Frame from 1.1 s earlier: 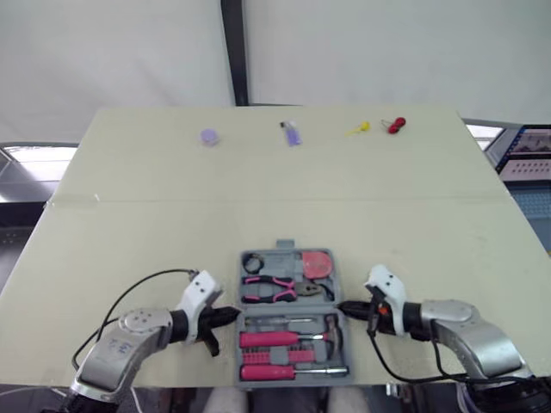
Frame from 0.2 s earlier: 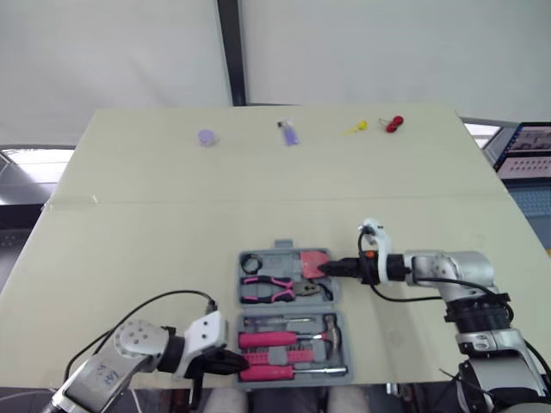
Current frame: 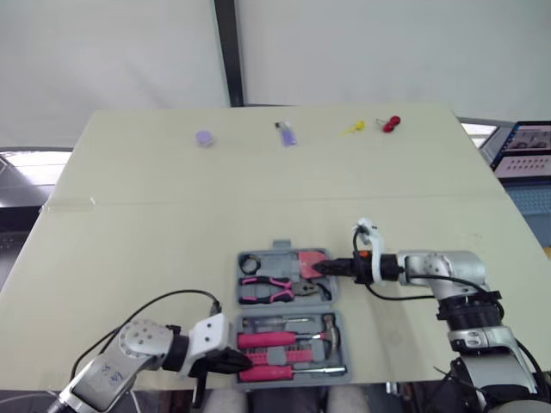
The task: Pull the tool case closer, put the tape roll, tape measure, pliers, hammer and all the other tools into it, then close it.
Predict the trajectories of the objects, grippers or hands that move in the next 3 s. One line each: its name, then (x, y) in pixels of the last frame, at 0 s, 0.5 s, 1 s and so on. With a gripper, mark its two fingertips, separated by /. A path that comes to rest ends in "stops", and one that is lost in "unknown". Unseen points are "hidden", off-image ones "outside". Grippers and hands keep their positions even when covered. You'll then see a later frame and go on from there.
grey tool case: (289, 318) (284, 317) (281, 315) (280, 322) (281, 334) (277, 350) (275, 356)
black tape roll: (250, 264) (243, 263) (239, 261) (239, 269) hidden hidden hidden
pink tape measure: (313, 264) (308, 263) (309, 260) (316, 274) (320, 297) hidden hidden
pink and black pliers: (277, 290) (271, 290) (269, 289) (271, 295) (270, 302) hidden hidden
left gripper: (252, 363)/(247, 367) (252, 361)/(246, 365) (250, 359)/(245, 363) (248, 349)/(242, 356) (249, 345)/(242, 353) (210, 362)/(205, 367) (143, 297)/(157, 309)
right gripper: (312, 266)/(318, 269) (307, 273)/(314, 275) (313, 271)/(319, 267) (323, 276)/(326, 263) (330, 301)/(323, 278) (343, 327)/(330, 299) (389, 307)/(390, 283)

